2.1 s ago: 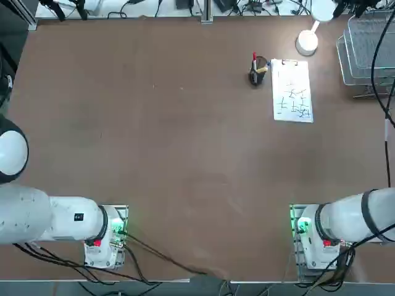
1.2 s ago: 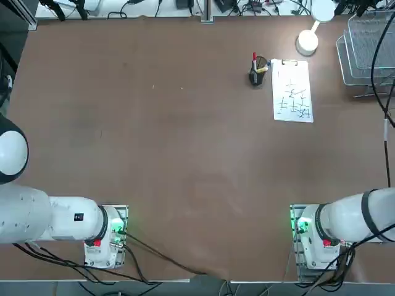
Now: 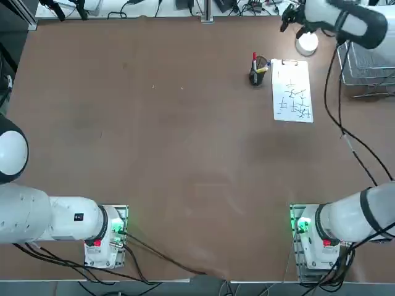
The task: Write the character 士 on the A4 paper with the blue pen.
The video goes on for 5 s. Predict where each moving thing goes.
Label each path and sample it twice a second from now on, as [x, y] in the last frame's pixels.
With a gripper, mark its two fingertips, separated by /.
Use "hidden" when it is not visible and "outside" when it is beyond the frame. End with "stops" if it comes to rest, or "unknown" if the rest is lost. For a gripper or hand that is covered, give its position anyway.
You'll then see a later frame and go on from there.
right gripper: [281, 31]/[297, 38] [272, 49]/[286, 54] [267, 61]/[280, 65] [263, 64]/[275, 69] [262, 65]/[274, 69] [262, 66]/[273, 70] stops

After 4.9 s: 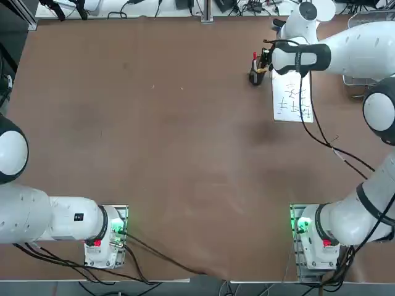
blue pen: [262, 70] [262, 70] [262, 70] [262, 70] [262, 70] [262, 70] [262, 70] [262, 70] [262, 68] [262, 68] [265, 59]
right gripper: [260, 67]/[270, 70] [260, 65]/[270, 68] [260, 64]/[270, 68] [260, 65]/[270, 68] [260, 65]/[270, 68] [262, 66]/[268, 68] [263, 66]/[267, 68] [263, 66]/[267, 68] [263, 64]/[267, 66] [263, 64]/[267, 65] [265, 55]/[270, 57]

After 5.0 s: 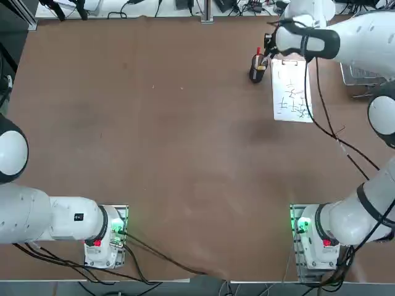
blue pen: [265, 59] [272, 48] [296, 43] [313, 51] [314, 60] [317, 65] [315, 71] [314, 74] stops
right gripper: [265, 55]/[270, 57] [271, 46]/[276, 48] [295, 39]/[300, 42] [312, 47]/[318, 49] [313, 56]/[319, 59] [315, 62]/[321, 65] [314, 68]/[320, 70] [313, 71]/[318, 73] stops

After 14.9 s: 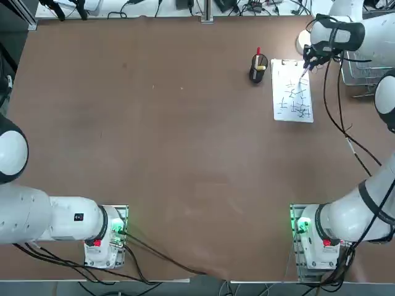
blue pen: [305, 71] [304, 71] [303, 70] [306, 68] [311, 67] [314, 66] [315, 66] [314, 65] [312, 66] stops
right gripper: [304, 68]/[310, 70] [304, 68]/[309, 70] [303, 66]/[308, 69] [306, 64]/[312, 66] [311, 64]/[316, 65] [314, 64]/[318, 65] [315, 64]/[318, 65] [315, 64]/[317, 65] [312, 64]/[314, 66] stops

